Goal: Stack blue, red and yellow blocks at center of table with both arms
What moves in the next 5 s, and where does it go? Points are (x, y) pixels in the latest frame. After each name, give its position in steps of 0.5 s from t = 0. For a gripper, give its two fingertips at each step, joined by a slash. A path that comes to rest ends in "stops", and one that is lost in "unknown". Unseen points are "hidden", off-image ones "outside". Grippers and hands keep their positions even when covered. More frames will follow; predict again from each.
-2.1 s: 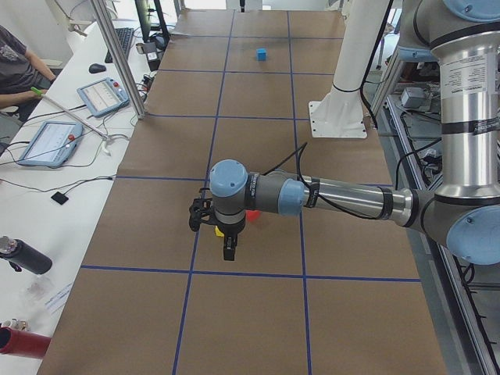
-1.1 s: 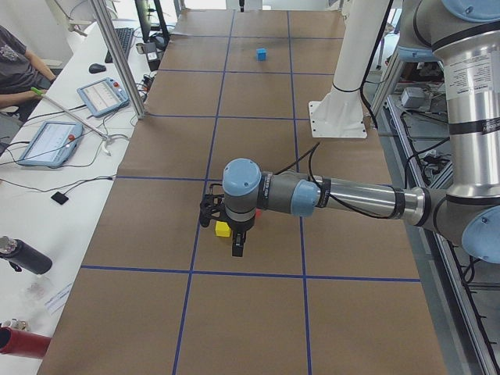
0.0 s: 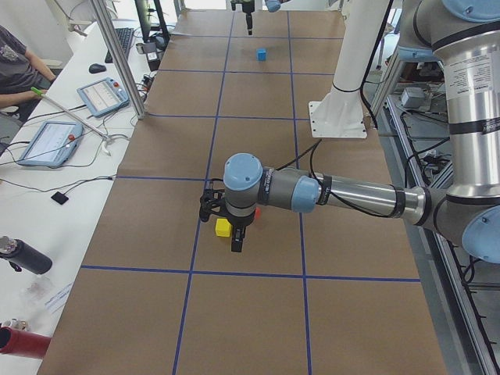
blue block: (261, 54) (261, 54) (261, 54) (261, 54) (261, 54) (255, 59) (244, 79) (239, 97) (239, 108) (239, 113) (239, 113)
robot's right gripper: (250, 34)/(248, 29) (260, 50)/(258, 43) (264, 54)/(262, 47) (263, 57)/(261, 50) (262, 58)/(261, 53) (258, 60)/(257, 56) (245, 79)/(246, 75) (236, 102)/(238, 97) (238, 112)/(240, 107) (239, 116)/(241, 110) (239, 117)/(241, 111)

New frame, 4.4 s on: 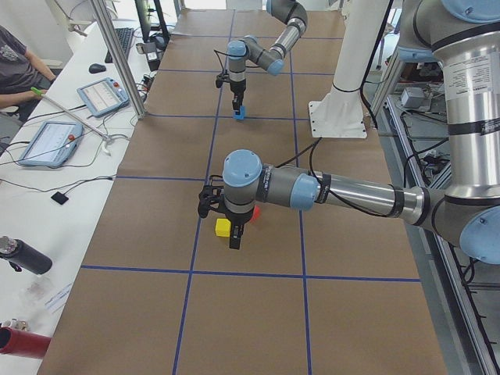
robot's left gripper: (235, 245)/(240, 218) (235, 245)/(240, 218) (235, 245)/(240, 218) (235, 245)/(240, 218) (235, 244)/(240, 218) (235, 244)/(240, 218) (235, 244)/(240, 218) (236, 232)/(236, 209) (244, 217)/(237, 199) (254, 213)/(243, 197) (253, 216)/(243, 201)
robot's right gripper: (239, 116)/(241, 110) (239, 117)/(241, 111) (239, 117)/(241, 112) (239, 117)/(241, 111) (240, 117)/(241, 111) (239, 117)/(241, 110) (239, 117)/(241, 107) (238, 95)/(241, 87) (242, 72)/(244, 65) stops

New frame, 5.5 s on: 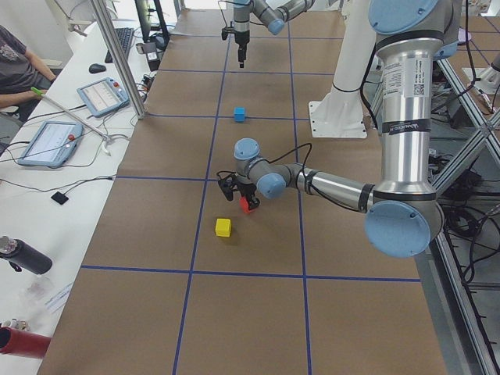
red block: (248, 204) (244, 169) (240, 135) (236, 102) (237, 103) stops
robot's left gripper: (251, 212)/(245, 203) (238, 165)/(234, 155) (238, 119)/(235, 111) (236, 106)/(236, 99) (236, 108)/(236, 102) (237, 109)/(238, 102) stops
robot's right gripper: (243, 70)/(245, 62) (241, 64)/(243, 57) (240, 47)/(240, 40) (242, 41)/(242, 34) stops

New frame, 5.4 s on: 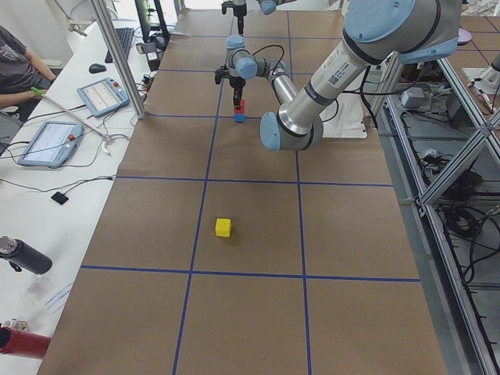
robot's left gripper: (238, 111)/(240, 104) (238, 111)/(240, 104) (238, 111)/(240, 104) (238, 111)/(240, 100) (236, 106)/(238, 94) (227, 120)/(232, 108) (205, 174)/(216, 160) (194, 226)/(206, 209) (204, 236)/(213, 217) (212, 234)/(216, 213) (220, 238)/(223, 218)

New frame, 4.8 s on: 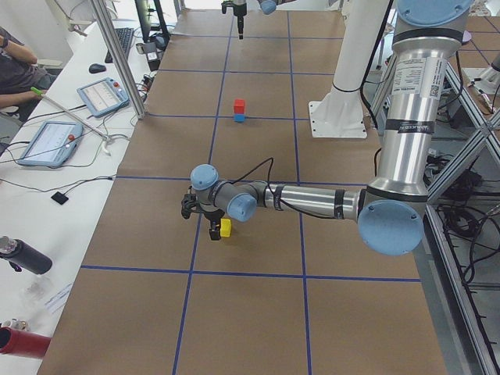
yellow block: (223, 227) (221, 217) (218, 206) (219, 181) (229, 126) (238, 102) (244, 95) (241, 95) stops
robot's left gripper: (217, 238)/(220, 217) (223, 235)/(225, 215) (224, 228)/(226, 214) (213, 181)/(215, 171) (230, 123)/(230, 115) (244, 101)/(244, 93) (245, 100)/(246, 93) (242, 100)/(243, 94) stops

